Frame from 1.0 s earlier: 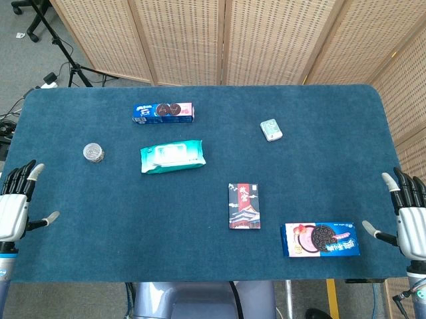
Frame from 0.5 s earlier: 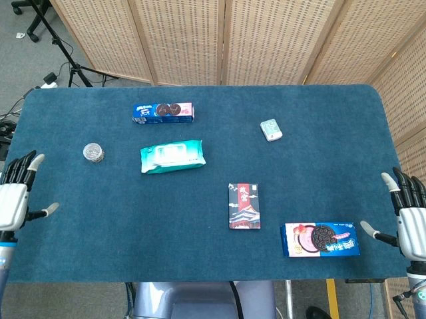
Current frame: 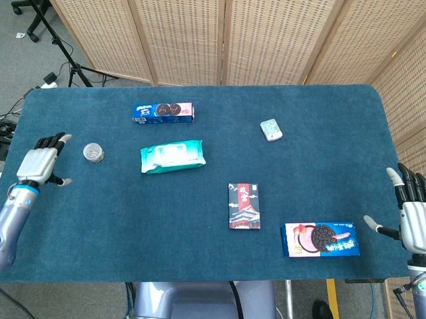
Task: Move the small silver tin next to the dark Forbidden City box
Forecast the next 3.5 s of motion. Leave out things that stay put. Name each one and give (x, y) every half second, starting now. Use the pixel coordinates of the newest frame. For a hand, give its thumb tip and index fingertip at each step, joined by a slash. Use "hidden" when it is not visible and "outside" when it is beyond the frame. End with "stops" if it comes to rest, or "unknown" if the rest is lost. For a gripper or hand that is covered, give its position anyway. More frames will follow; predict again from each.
small round silver tin: (94, 153) (94, 153) (95, 156) (123, 164) (169, 188) (204, 206) (217, 205) (219, 205)
left robot hand: (70, 180)/(70, 136) (88, 166)/(86, 126) (91, 165)/(93, 144) (117, 175)/(123, 152) (161, 198)/(173, 176) (194, 214)/(210, 194) (208, 214)/(223, 194) (203, 210)/(226, 174)
right robot hand: (365, 217)/(389, 169) (367, 213)/(390, 167) (367, 213)/(390, 167) (370, 214)/(396, 167) (374, 215)/(402, 167) stops

